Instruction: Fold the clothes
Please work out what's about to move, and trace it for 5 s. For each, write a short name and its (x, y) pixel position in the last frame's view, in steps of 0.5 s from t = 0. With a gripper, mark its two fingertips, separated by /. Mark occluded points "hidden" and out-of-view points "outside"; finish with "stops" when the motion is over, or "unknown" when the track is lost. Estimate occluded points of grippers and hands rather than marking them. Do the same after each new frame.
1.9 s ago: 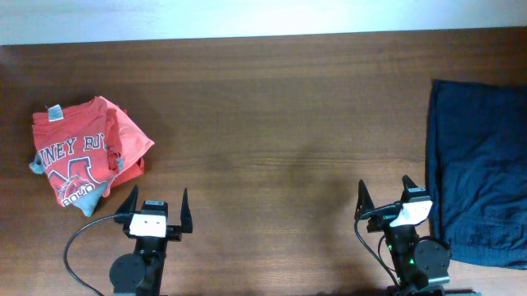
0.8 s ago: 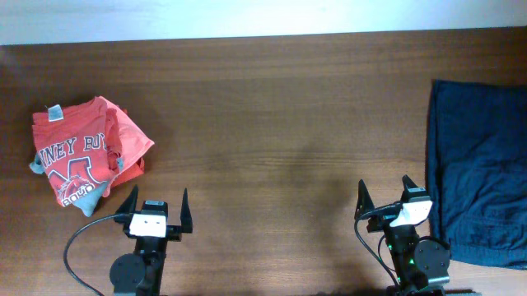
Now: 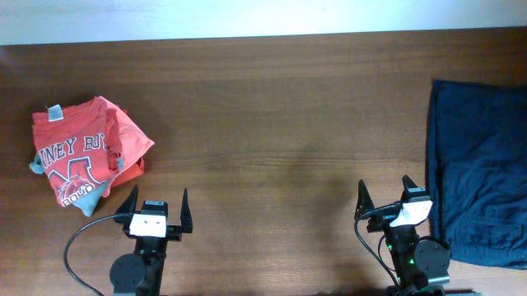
navy blue shorts: (481, 171) (481, 171) (481, 171) (481, 171) (481, 171) (481, 171) (479, 168) (471, 163) (464, 160) (464, 160) (457, 155)
robot's left gripper: (140, 186)/(185, 189) (129, 175)/(178, 179) (134, 148)/(181, 152) (148, 149)/(191, 155) (148, 149)/(192, 155) (148, 149)/(192, 155) (148, 147)/(191, 154) (148, 147)/(191, 154) (147, 144)/(191, 151) (149, 137)/(193, 146) (155, 137)/(198, 147)
robot's right gripper: (362, 181)/(403, 177) (383, 177)/(430, 179) (405, 161)/(453, 168) (433, 185)/(463, 197) (441, 195)/(461, 205) (442, 196)/(458, 204) (447, 192)/(447, 192) (418, 180)/(420, 181) (398, 177)/(408, 180) (466, 174)/(477, 181) (478, 212)/(487, 221)

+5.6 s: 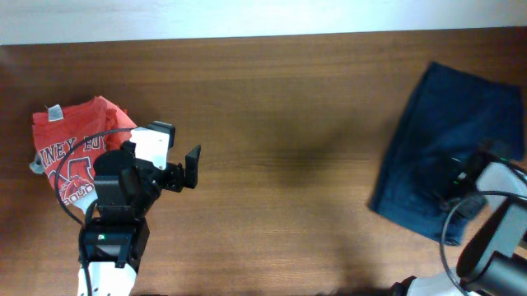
navy blue shorts: (449, 150) (377, 126) (352, 139) (350, 141) (349, 141) (349, 141) (288, 132) (255, 123) (255, 123) (262, 128) (274, 135)
robot's left gripper: (155, 137)/(198, 147) (156, 138)/(198, 148) (156, 138)/(199, 148) (194, 144)/(228, 147) (231, 158)/(260, 157) (256, 156)/(263, 156) (201, 131)/(203, 130) (181, 154)/(208, 138) (181, 163)/(214, 155) stops
robot's right gripper: (434, 201)/(443, 208) (329, 179)/(339, 180) (302, 161)/(315, 159) (355, 121)/(398, 120) (365, 124)/(408, 126) (365, 126)/(408, 127) (380, 123)/(423, 128) (373, 111)/(416, 114) (339, 121)/(365, 123) (327, 123)/(350, 126) (338, 140)/(339, 140)

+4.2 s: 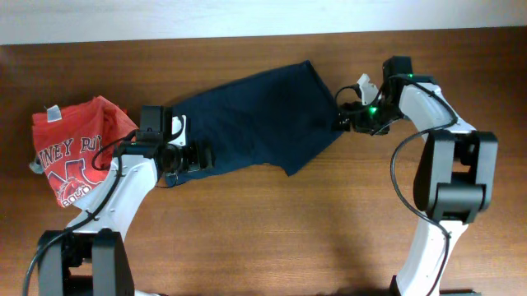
navy blue shorts: (255, 123) (268, 131) (280, 139) (296, 146) (296, 146) (298, 146) (284, 148) (271, 154) (259, 161) (253, 163) (247, 163)
robot's left gripper: (180, 163)/(214, 156) (179, 163)/(213, 156) (178, 172)/(213, 164) (183, 157)/(217, 150) (198, 161)/(227, 151) (226, 157)/(227, 157) (203, 159)/(204, 159) (178, 167)/(179, 166) (173, 171)/(175, 170) (170, 166)/(172, 166) (177, 162)/(179, 162)
robot's right gripper: (332, 126)/(356, 129) (327, 127)/(331, 127) (365, 161)/(366, 161) (378, 167)/(378, 167) (378, 167)/(378, 168) (379, 169)/(379, 169) (372, 167)/(373, 167) (382, 145)/(394, 147) (347, 139)/(347, 139) (267, 134)/(267, 134) (229, 166)/(229, 166)

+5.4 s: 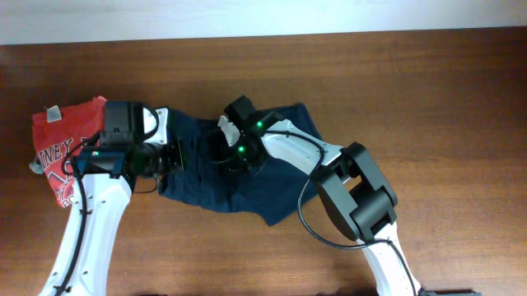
navy blue shorts: (243, 161) (236, 159) (249, 158) (268, 157) (281, 156) (285, 155) (289, 158) (294, 160) (292, 159) stops
robot's left gripper: (185, 153)/(187, 153) (182, 145)/(184, 145) (193, 146)/(195, 146) (229, 141)/(230, 141) (232, 136)/(234, 137) (240, 135)/(242, 135) (272, 143)/(274, 144) (301, 148)/(303, 149) (305, 141)/(327, 146) (242, 125)/(265, 126) (234, 129)/(257, 129)
robot's right gripper: (219, 171)/(219, 171) (217, 169)/(218, 169) (296, 129)/(299, 130) (341, 143)/(343, 143) (349, 166)/(351, 166) (336, 168)/(338, 168) (329, 170)/(331, 170) (329, 170)/(331, 170) (343, 177)/(351, 178) (349, 164)/(364, 166) (330, 153)/(346, 156)

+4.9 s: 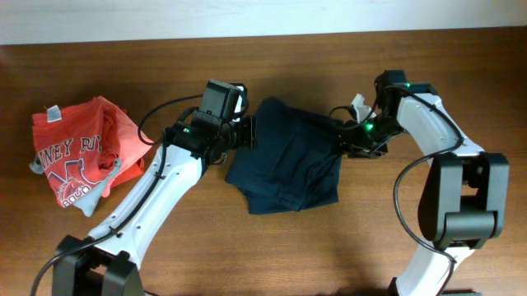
navy blue shorts: (288, 158) (288, 158) (287, 158) (290, 150) (306, 132) (308, 130) stops
robot's left gripper: (234, 129)/(257, 129) (234, 129)/(256, 129) (234, 129)/(256, 129) (234, 129)/(256, 129) (232, 129)/(254, 129) (231, 129)/(254, 130) (254, 150)/(271, 153) (286, 179)/(286, 179) (296, 177)/(296, 177) stops
robot's right gripper: (332, 152)/(348, 156) (321, 149)/(339, 153) (312, 154)/(330, 160) (317, 153)/(317, 153) (321, 96)/(321, 96) (328, 99)/(328, 99) (331, 99)/(332, 99) (331, 100)/(332, 100) (332, 102)/(332, 102) (332, 102)/(333, 102) (344, 82)/(345, 82)

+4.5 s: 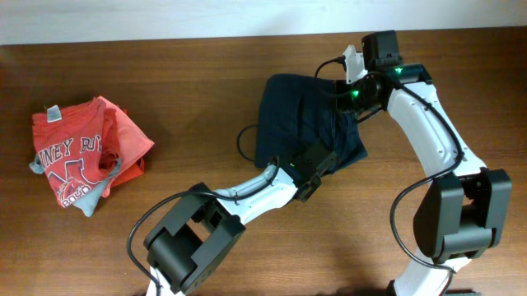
navy blue shorts: (308, 130) (311, 129) (315, 128) (316, 127) (316, 127) (317, 127) (302, 144) (285, 149) (277, 138) stops
robot's left gripper: (297, 176)/(297, 176) (297, 175)/(297, 175) (292, 172)/(297, 176) (271, 124)/(291, 134) (239, 105)/(262, 109) (271, 125)/(289, 130) (275, 157)/(276, 156) (251, 157)/(253, 156) (232, 127)/(250, 121) (227, 108)/(253, 106) (247, 114)/(274, 116)
robot's right gripper: (332, 102)/(333, 102) (344, 82)/(345, 82) (342, 93)/(364, 93) (350, 109)/(378, 109) (350, 121)/(383, 123) (351, 128)/(382, 130) (351, 131)/(382, 133) stops

